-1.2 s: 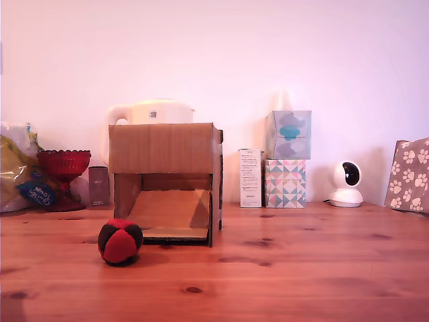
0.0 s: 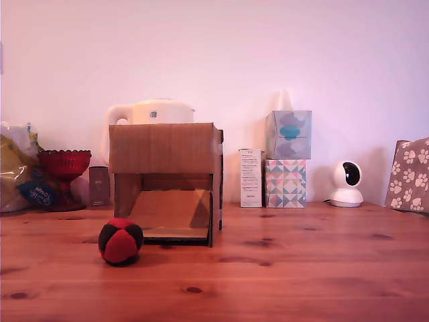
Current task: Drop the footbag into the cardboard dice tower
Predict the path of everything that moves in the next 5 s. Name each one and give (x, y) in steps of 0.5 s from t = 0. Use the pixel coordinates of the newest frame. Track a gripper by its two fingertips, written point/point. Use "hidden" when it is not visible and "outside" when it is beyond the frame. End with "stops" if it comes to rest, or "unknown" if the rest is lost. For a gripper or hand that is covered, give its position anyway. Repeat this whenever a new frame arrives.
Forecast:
red and black footbag: (121, 241) (121, 241) (121, 241) (121, 241) (121, 241) (121, 241) (110, 205) (104, 130) (120, 67) (154, 56) hidden
gripper: outside (57, 126)/(57, 125) (96, 169)/(97, 169) (91, 203)/(130, 199) (101, 218)/(142, 216) (119, 249)/(156, 251) (124, 225)/(134, 224) (107, 149)/(116, 146) (130, 46)/(138, 42) (171, 49)/(179, 46) (178, 102)/(185, 100)

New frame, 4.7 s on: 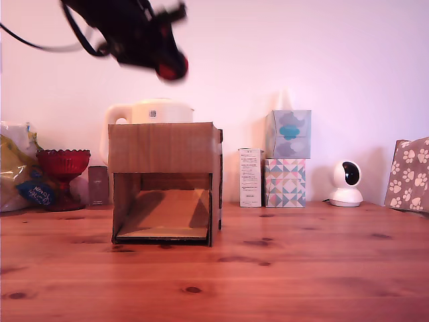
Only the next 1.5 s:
red and black footbag: (172, 66) hidden (129, 235) (129, 235)
gripper: (180, 79)/(188, 77) (171, 104)/(185, 100) (151, 100)/(182, 89) (155, 103)/(157, 102)

